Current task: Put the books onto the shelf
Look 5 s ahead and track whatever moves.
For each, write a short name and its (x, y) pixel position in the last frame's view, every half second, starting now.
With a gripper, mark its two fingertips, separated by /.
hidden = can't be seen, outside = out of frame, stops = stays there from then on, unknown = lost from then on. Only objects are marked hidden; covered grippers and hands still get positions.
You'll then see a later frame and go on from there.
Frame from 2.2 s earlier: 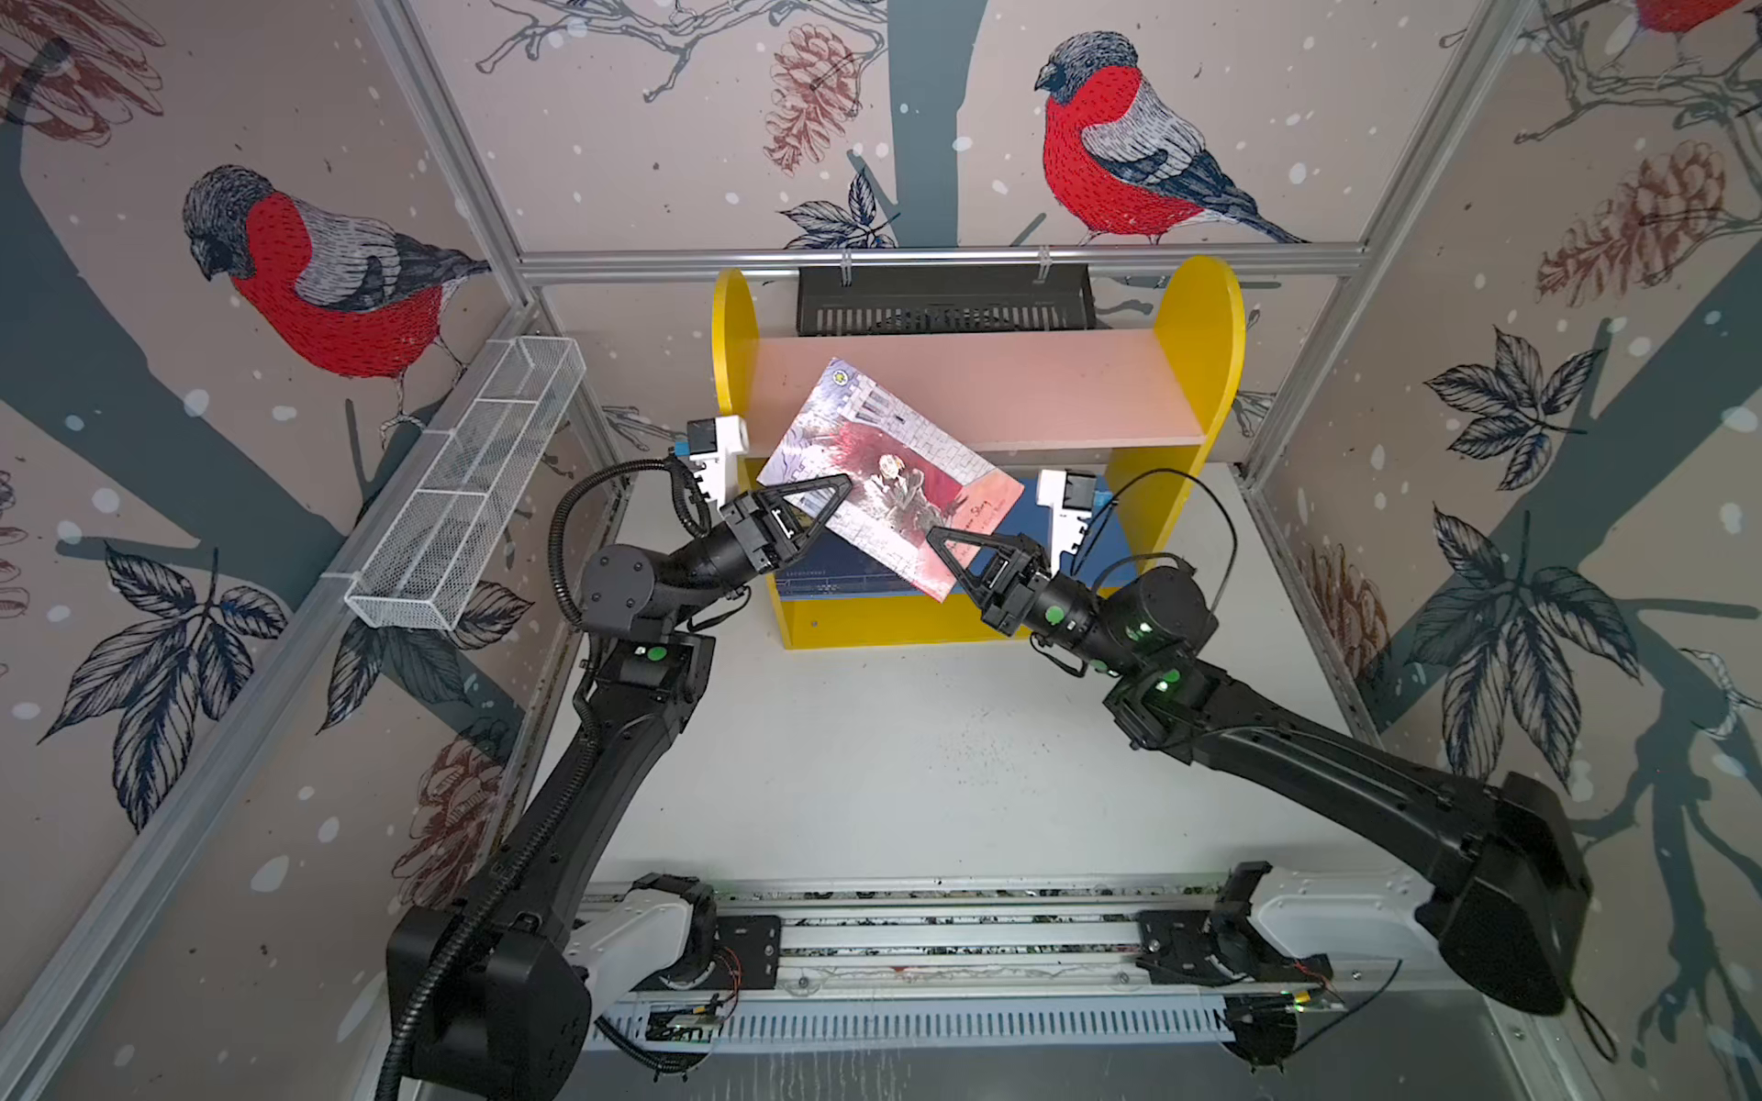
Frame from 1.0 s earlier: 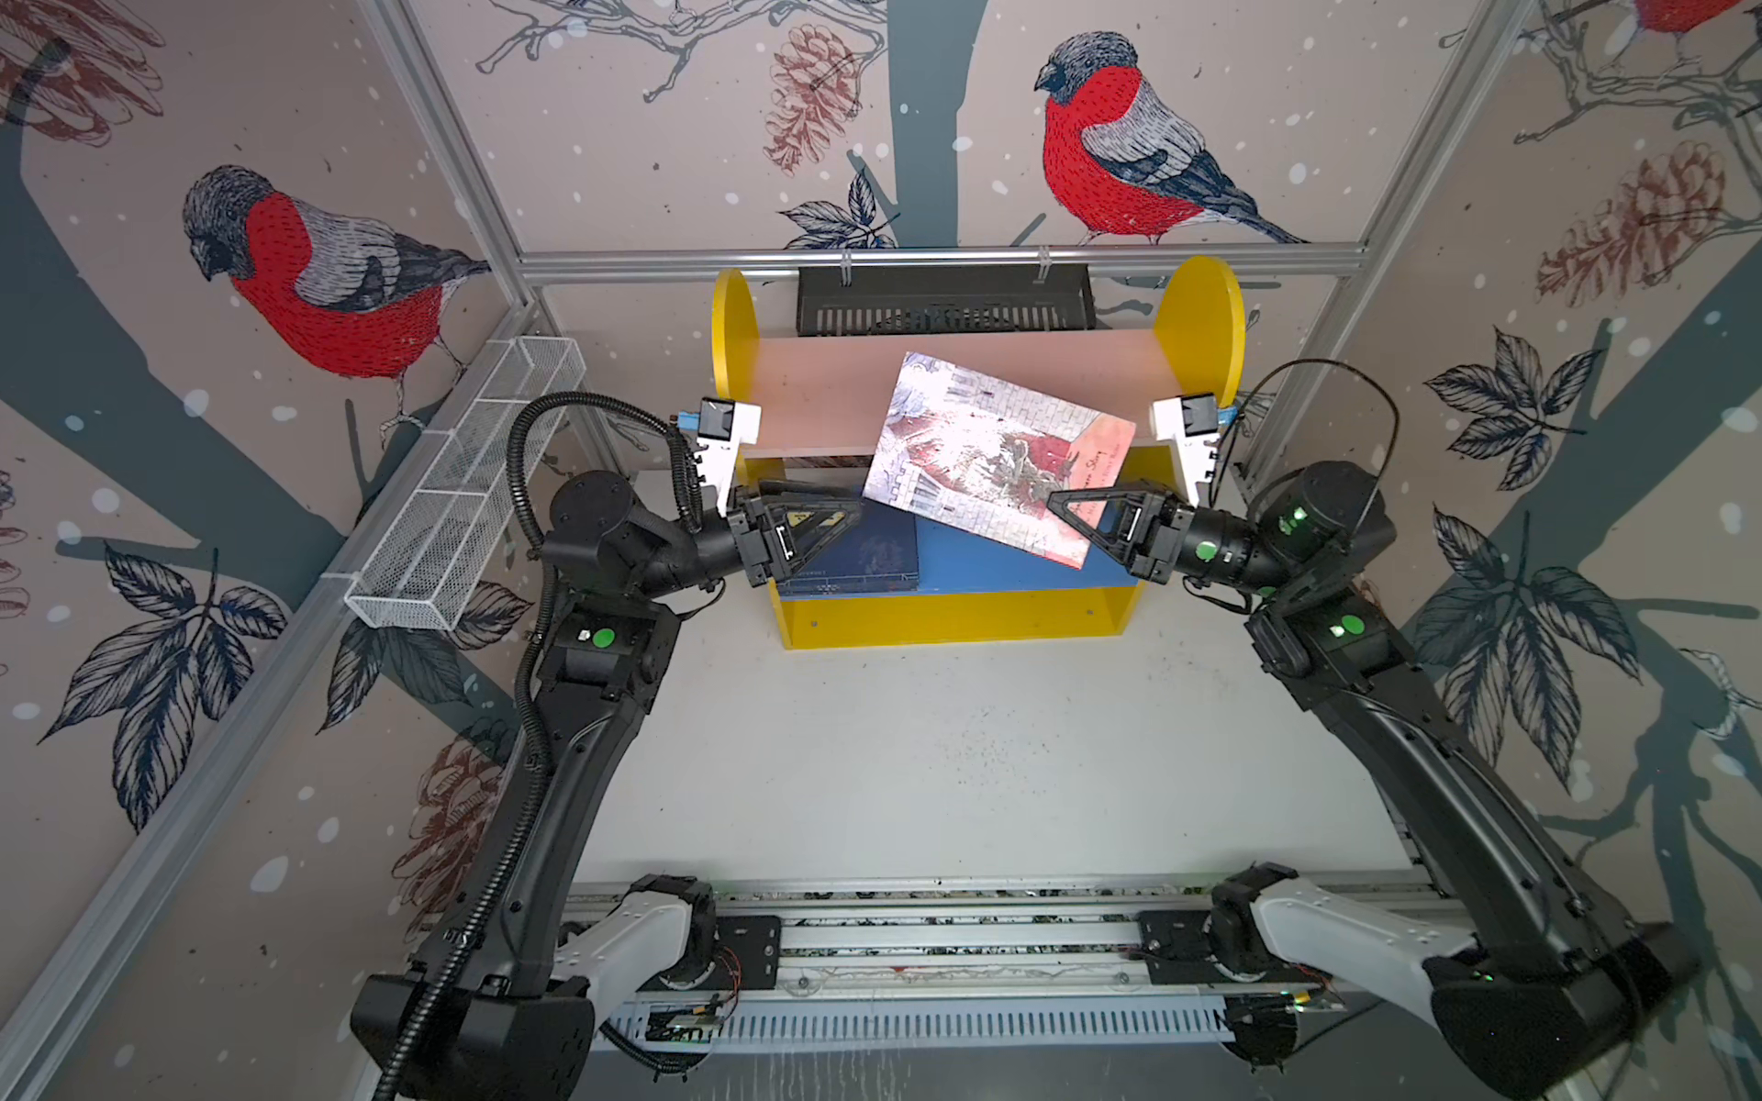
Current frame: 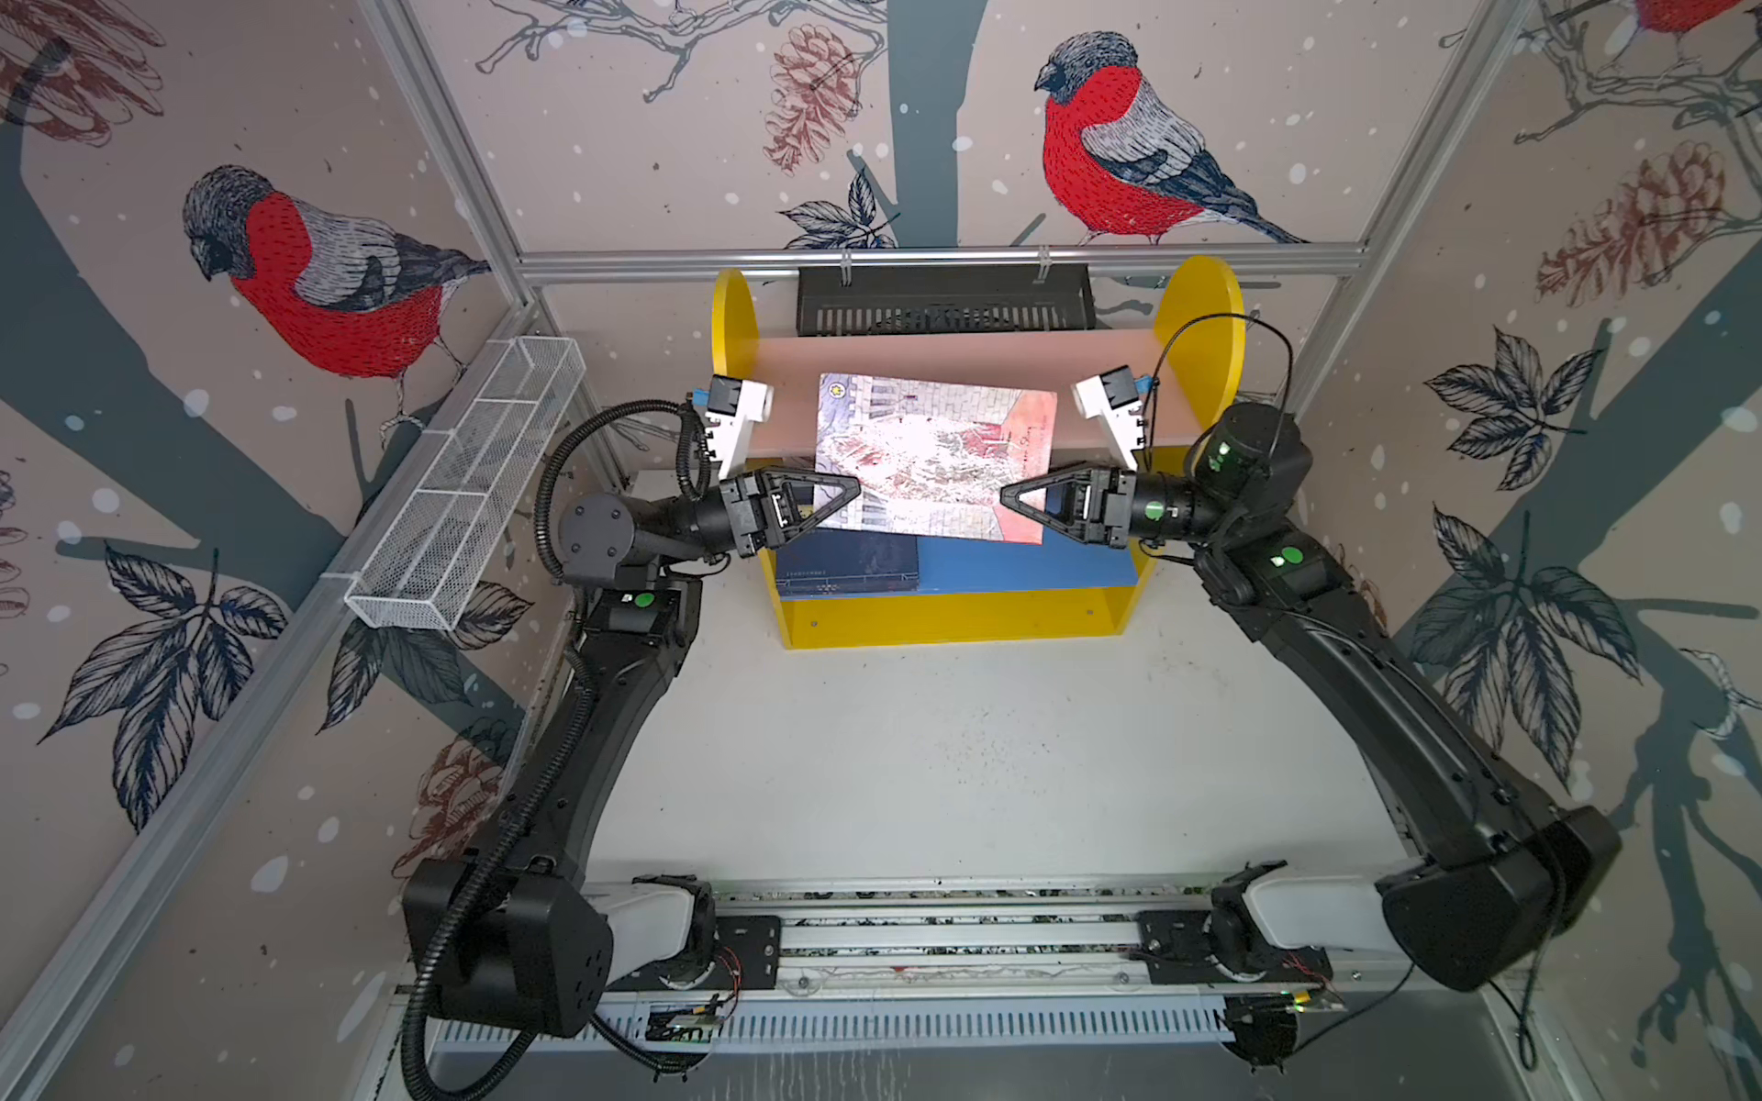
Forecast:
pink and red illustrated book: (933, 460) (926, 445) (929, 399) (919, 352) (893, 361) (887, 372) (886, 380) (895, 384) (897, 401) (908, 399) (914, 399)
robot's left gripper: (858, 484)/(857, 484) (850, 473)/(849, 473) (825, 448)/(823, 452) (760, 401)/(765, 406) stops
robot's right gripper: (1004, 494)/(1001, 489) (1005, 486)/(1003, 484) (1008, 431)/(1008, 431) (986, 371)/(986, 372) (951, 385)/(951, 386) (945, 395)/(945, 396) (948, 397)/(949, 399) (959, 406)/(961, 411) (956, 402)/(961, 415) (964, 377)/(975, 401) (958, 375)/(979, 400)

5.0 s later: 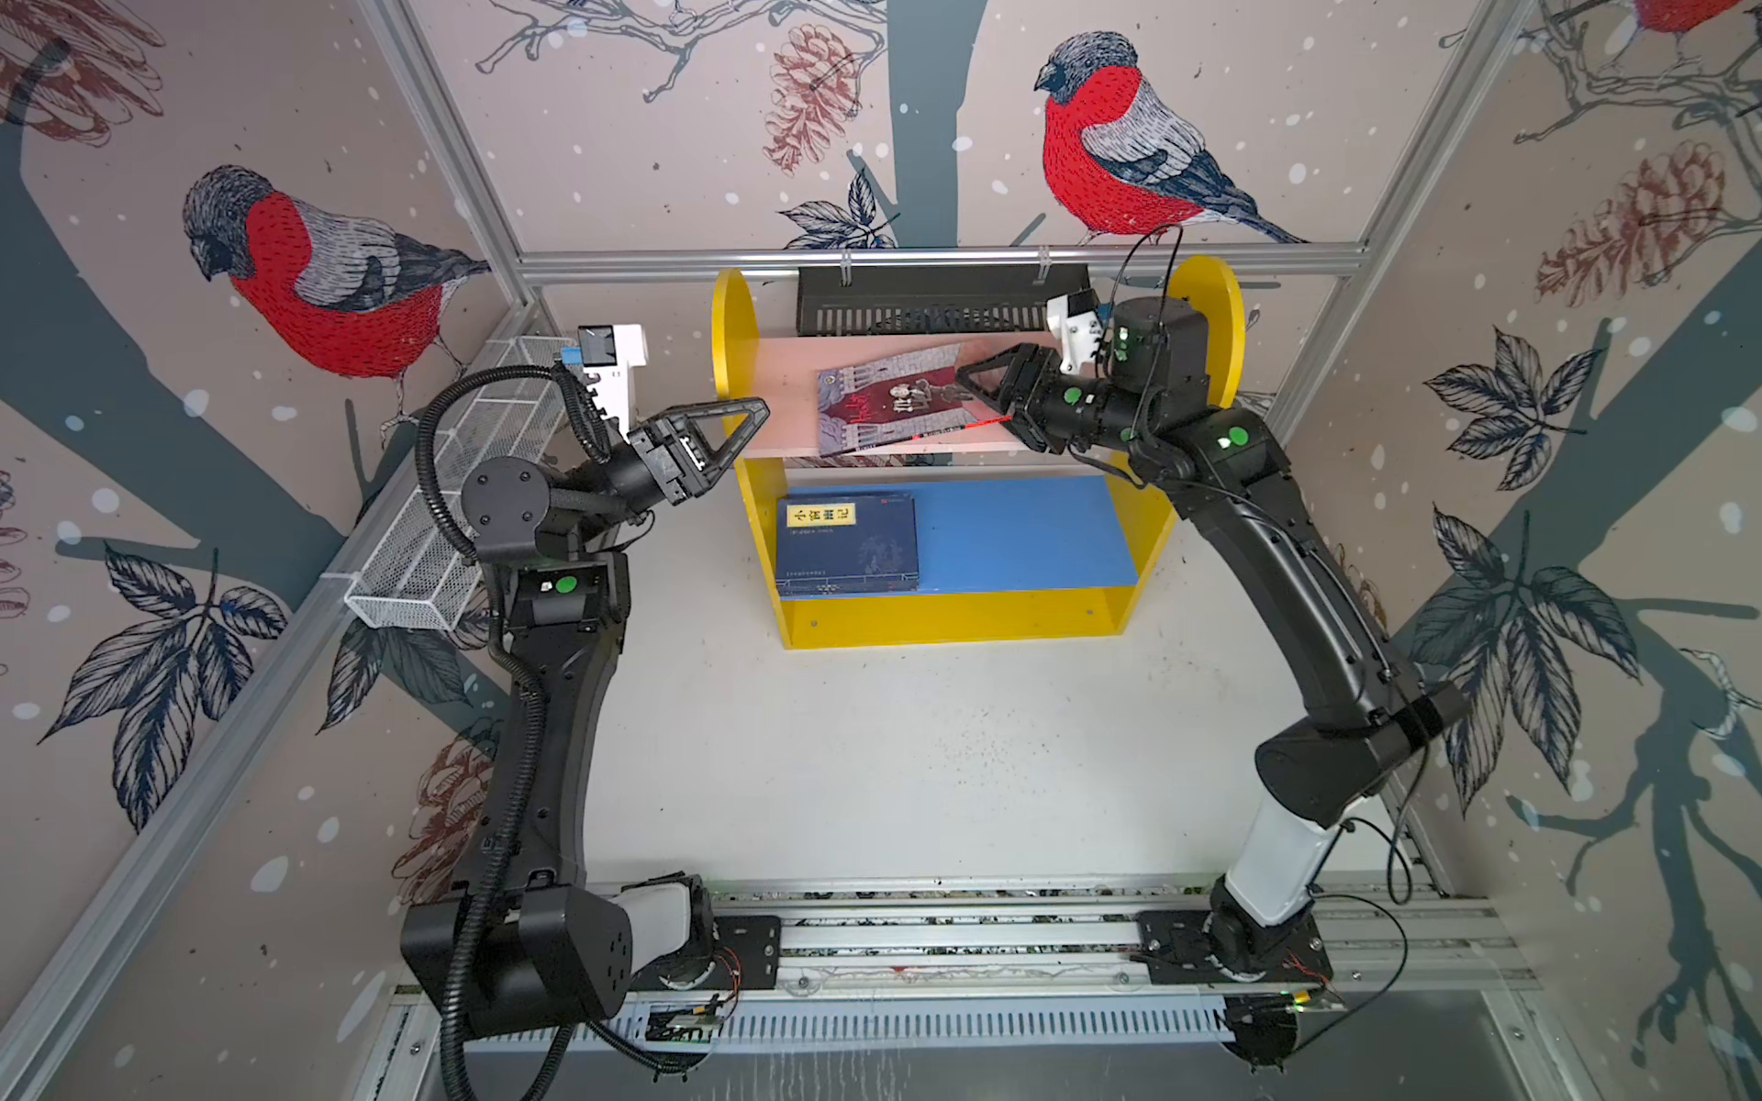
pink and red illustrated book: (914, 399) (913, 400) (911, 403) (911, 405) (911, 405) (908, 405) (889, 405) (870, 405) (852, 405) (842, 404) (838, 402)
robot's left gripper: (760, 402)/(763, 406) (759, 402)/(764, 407) (754, 397)/(768, 406) (746, 402)/(773, 417) (744, 414)/(777, 432) (746, 415)/(778, 435) (744, 415)/(777, 433) (720, 417)/(763, 431) (716, 430)/(761, 446) (731, 449)/(769, 472) (731, 450)/(767, 473)
robot's right gripper: (958, 375)/(979, 400) (960, 382)/(992, 404) (963, 383)/(1001, 403) (954, 387)/(994, 406) (974, 373)/(1017, 393) (960, 391)/(1003, 409) (934, 391)/(977, 408) (917, 393)/(958, 410) (900, 388)/(941, 406) stops

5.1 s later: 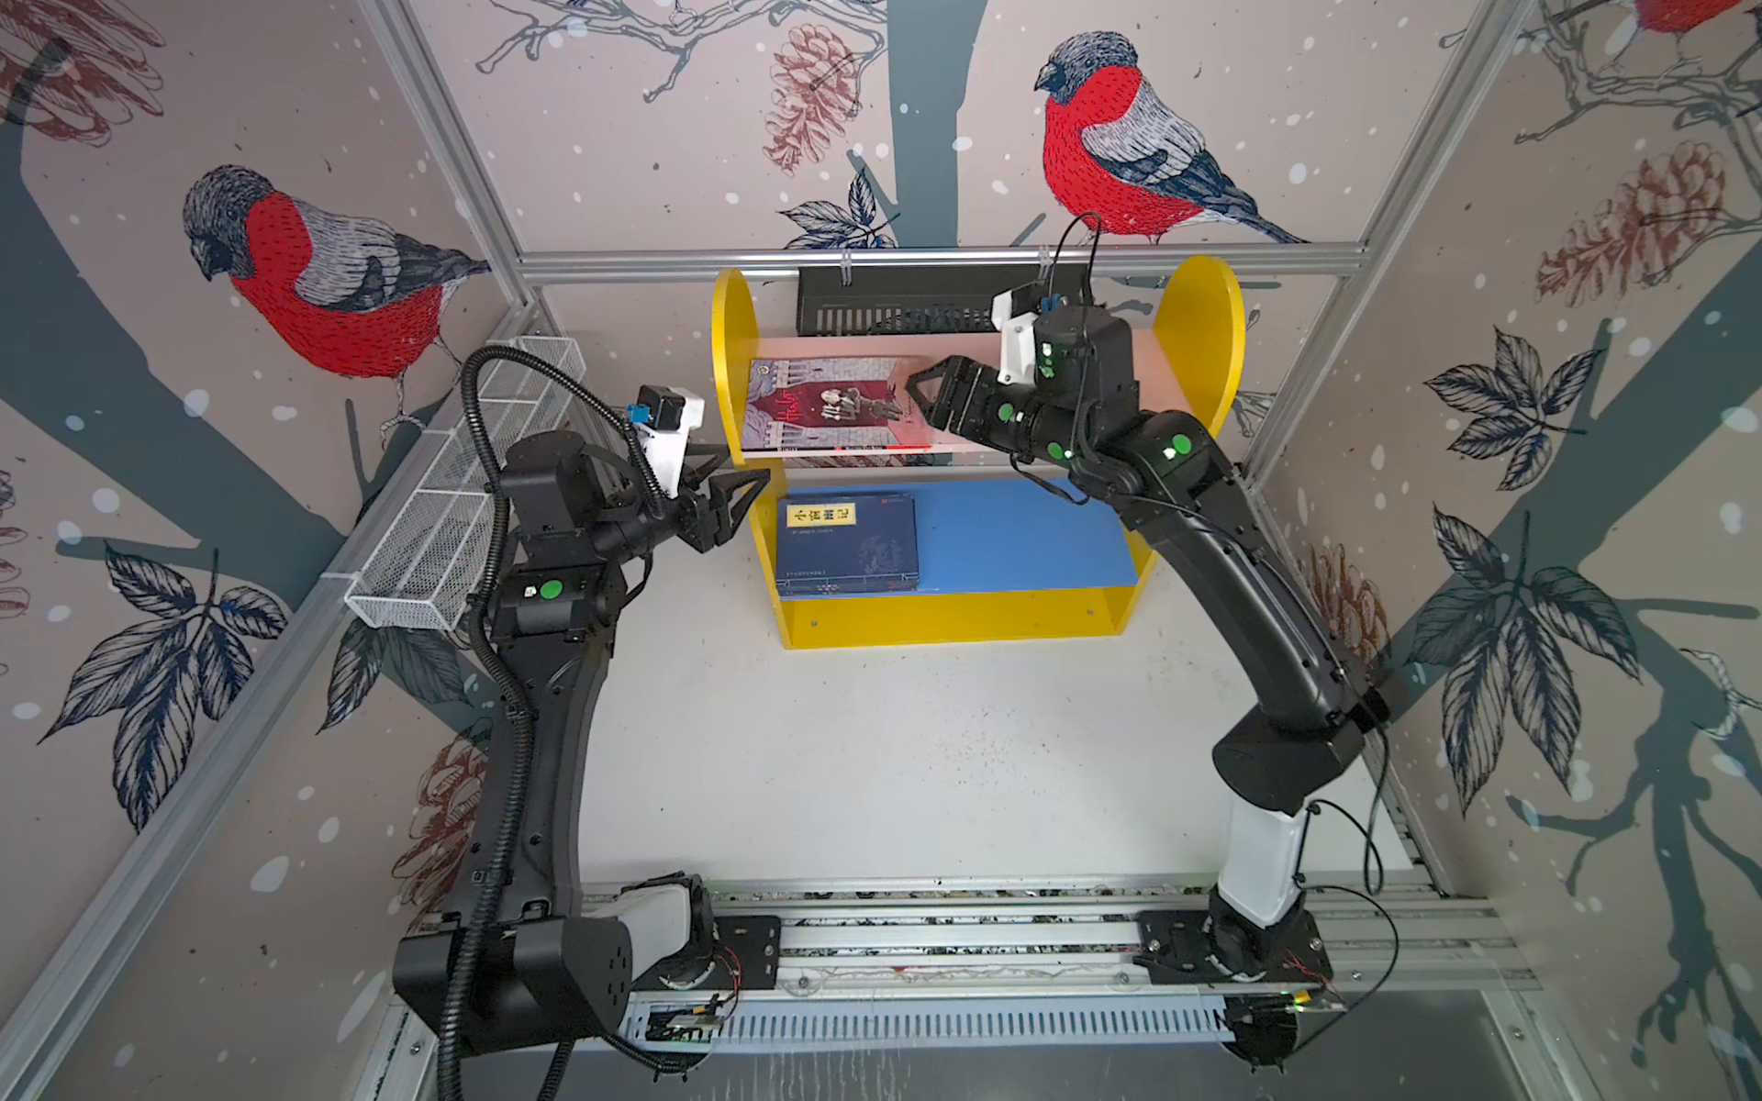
robot's left gripper: (730, 449)/(766, 472) (717, 443)/(755, 464) (714, 438)/(750, 456) (715, 441)/(749, 458) (715, 438)/(749, 455) (715, 439)/(749, 455) (715, 437)/(748, 453) (714, 436)/(747, 452) (713, 434)/(745, 448) (707, 410)/(756, 439) (704, 394)/(754, 424)
robot's right gripper: (910, 382)/(955, 399) (947, 438)/(995, 436) (947, 457)/(997, 451) (917, 447)/(969, 439) (912, 454)/(964, 444) (916, 445)/(967, 436) (918, 444)/(969, 435) (917, 440)/(967, 432) (912, 440)/(963, 431) (905, 438)/(957, 430) (898, 434)/(948, 429)

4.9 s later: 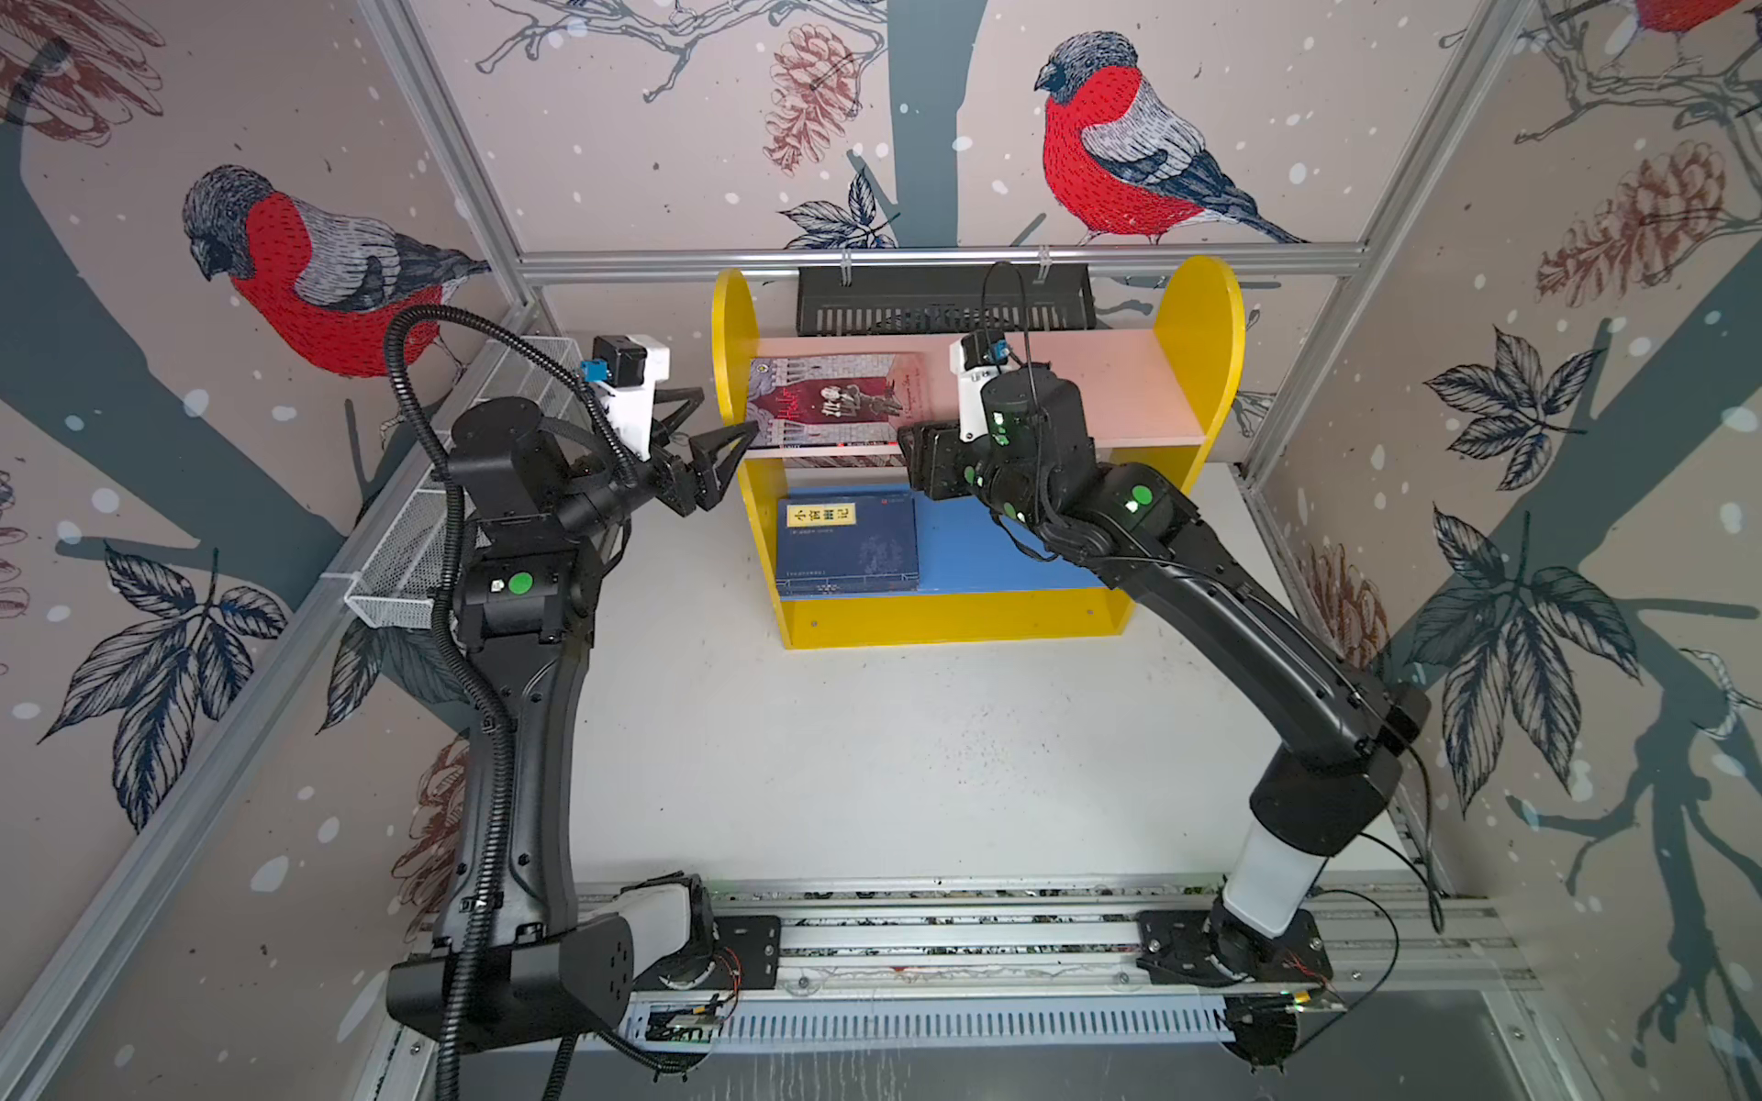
robot's left gripper: (704, 393)/(754, 424) (708, 398)/(756, 428) (710, 400)/(757, 429) (709, 402)/(759, 430) (708, 422)/(764, 453) (734, 533)/(787, 558) (673, 630)/(740, 619) (674, 658)/(738, 648) (679, 648)/(745, 646) (682, 654)/(747, 653) (680, 639)/(744, 638)
robot's right gripper: (900, 434)/(949, 429) (892, 435)/(940, 431) (881, 434)/(927, 431) (892, 430)/(943, 427) (967, 447)/(1019, 434) (1004, 596)/(1061, 569) (1026, 646)/(1096, 621) (1151, 631)/(1225, 634) (1182, 641)/(1252, 656) (1177, 638)/(1246, 651) (1164, 604)/(1232, 614)

